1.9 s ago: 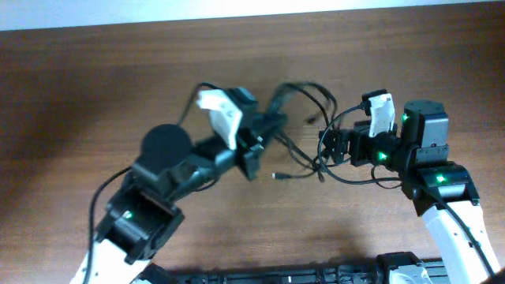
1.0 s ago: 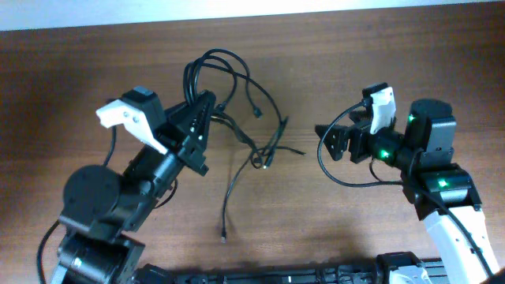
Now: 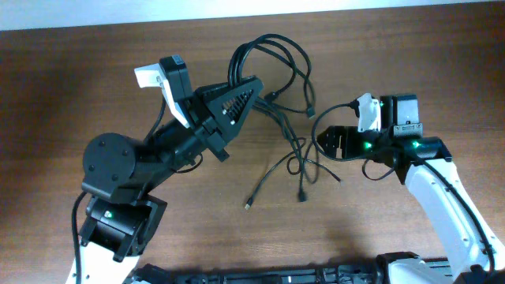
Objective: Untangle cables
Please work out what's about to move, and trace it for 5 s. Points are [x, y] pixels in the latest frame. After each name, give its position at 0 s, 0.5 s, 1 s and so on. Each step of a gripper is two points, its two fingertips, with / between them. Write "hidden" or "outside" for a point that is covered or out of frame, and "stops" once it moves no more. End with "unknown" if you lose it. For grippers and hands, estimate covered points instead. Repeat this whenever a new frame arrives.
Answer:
medium black cable: [282, 106] [275, 119] [268, 132] [262, 143] [263, 151] [264, 158] [264, 158] [264, 158] [264, 158] [264, 158] [277, 125]
long black cable: [284, 122] [278, 133] [272, 143] [268, 155] [277, 173] [286, 189] [286, 189] [286, 189] [286, 189] [286, 189] [283, 184]
short black cable: [275, 91] [266, 106] [258, 121] [249, 134] [238, 141] [229, 148] stops
robot's left gripper: [259, 81]/[259, 81] [259, 84]/[259, 84] [253, 75]/[253, 75] [243, 66]/[274, 73] [184, 115]/[227, 107] [143, 142]/[185, 130] [140, 144]/[183, 135] stops
robot's right gripper: [320, 140]/[352, 140] [348, 149]/[383, 156] [364, 138]/[402, 143] [364, 140]/[403, 141] [361, 141]/[399, 141] [337, 140]/[366, 136] [255, 156]/[275, 142] [251, 166]/[269, 149] [237, 176]/[251, 157] [240, 162]/[243, 159] [254, 125]/[254, 125]

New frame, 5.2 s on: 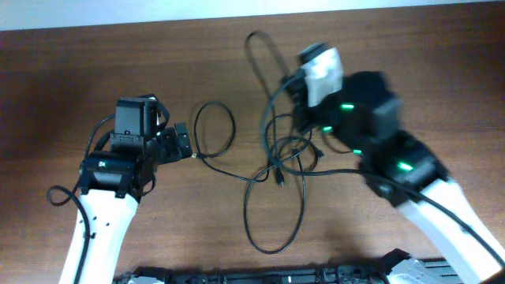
medium black cable: [286, 103] [347, 91] [429, 98] [478, 125] [464, 149] [482, 163] [484, 166] [475, 170] [469, 188] stops
robot's right gripper: [290, 74]/[290, 74] [443, 21]/[443, 21] outside outside outside outside outside [474, 121]/[496, 148] [438, 104]/[458, 119] [367, 107]/[385, 110] [294, 131]/[314, 129]

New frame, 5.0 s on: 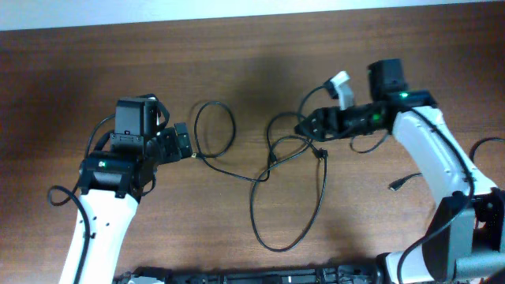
long black cable: [287, 178] [287, 178] [287, 178] [287, 178] [287, 178] [292, 161] [325, 94] [363, 75] [383, 75] [358, 62] [349, 58]
short black cable: [229, 147] [229, 147] [229, 147] [229, 147] [229, 147] [235, 153] [241, 149] [249, 147] [260, 153] [266, 156] [265, 156]
robot's right gripper: [294, 131]/[314, 129] [271, 139]/[300, 150] [272, 153]/[297, 163] [272, 146]/[293, 156] [278, 152]/[278, 152] [287, 143]/[287, 143] [340, 75]/[340, 75] [446, 44]/[446, 44] outside outside outside

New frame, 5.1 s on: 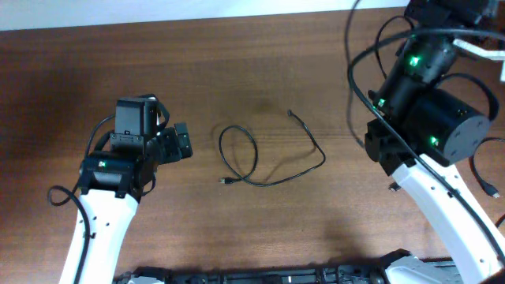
long black cable: [351, 59] [395, 106] [409, 125] [424, 143] [434, 151] stops
robot's right gripper: outside outside outside outside outside [409, 79]/[430, 105] [312, 120]/[338, 138] [290, 151]/[319, 166] [301, 161]/[332, 176] [301, 175]/[301, 175] [304, 116]/[305, 116]

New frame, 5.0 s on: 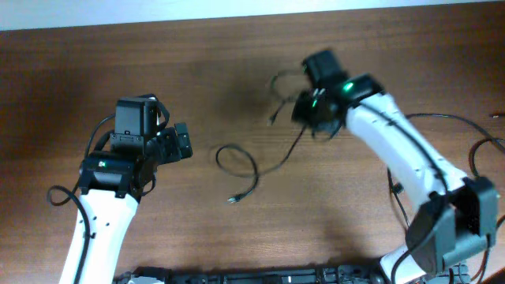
short black cable: [259, 156] [364, 78] [462, 78] [479, 81] [476, 85] stops
robot's left gripper: [140, 144]/[183, 135] [140, 144]/[183, 135] [140, 144]/[183, 135] [140, 144]/[183, 135] [140, 144]/[183, 135] [140, 144]/[183, 135] [140, 144]/[183, 135] [140, 144]/[183, 135] [140, 143]/[183, 134] [146, 135]/[185, 127] [137, 152]/[176, 145]
robot's right gripper: [304, 116]/[305, 116] [430, 12]/[430, 12] outside outside [482, 59]/outside [413, 69]/[444, 87] [323, 84]/[357, 87] [308, 90]/[342, 89] stops

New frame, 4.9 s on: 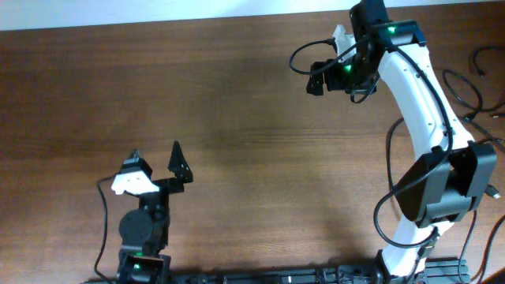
robot's left gripper: [138, 149]/[176, 142] [133, 152]/[172, 145] [129, 161]/[168, 153] [117, 170]/[159, 159] [96, 167]/[141, 154] [124, 159]/[171, 160] [129, 165]/[173, 167] stops

